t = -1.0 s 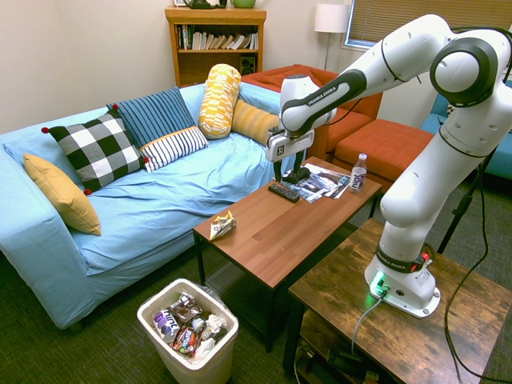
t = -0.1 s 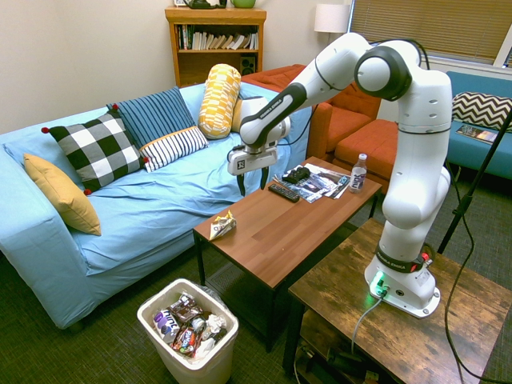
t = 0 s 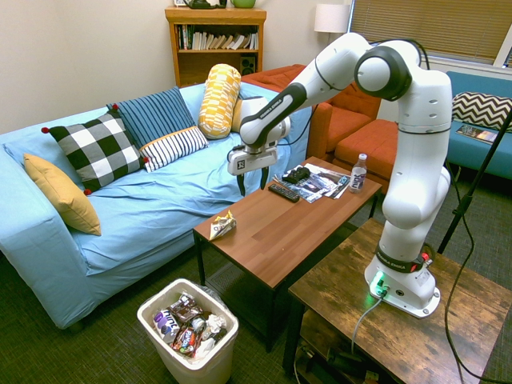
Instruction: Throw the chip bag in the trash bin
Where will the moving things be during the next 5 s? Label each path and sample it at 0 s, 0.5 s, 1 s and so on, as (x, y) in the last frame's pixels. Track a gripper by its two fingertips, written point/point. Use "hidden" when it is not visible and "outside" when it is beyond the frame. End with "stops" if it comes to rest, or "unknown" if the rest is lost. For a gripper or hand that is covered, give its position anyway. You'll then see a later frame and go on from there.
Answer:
yellow chip bag: (222, 226) (222, 226) (222, 226) (223, 225) (223, 223) (219, 220) (213, 222) (207, 240) (203, 269) (202, 293) (201, 315)
robot gripper: (243, 196)/(262, 190) (227, 208)/(247, 203) (223, 221)/(243, 215) (222, 225)/(240, 218) (222, 223)/(236, 218) (222, 218)/(228, 215) (218, 219)/(220, 218) (211, 236)/(213, 234) (206, 263)/(208, 261) (201, 281)/(204, 275) (196, 294)/(200, 286)

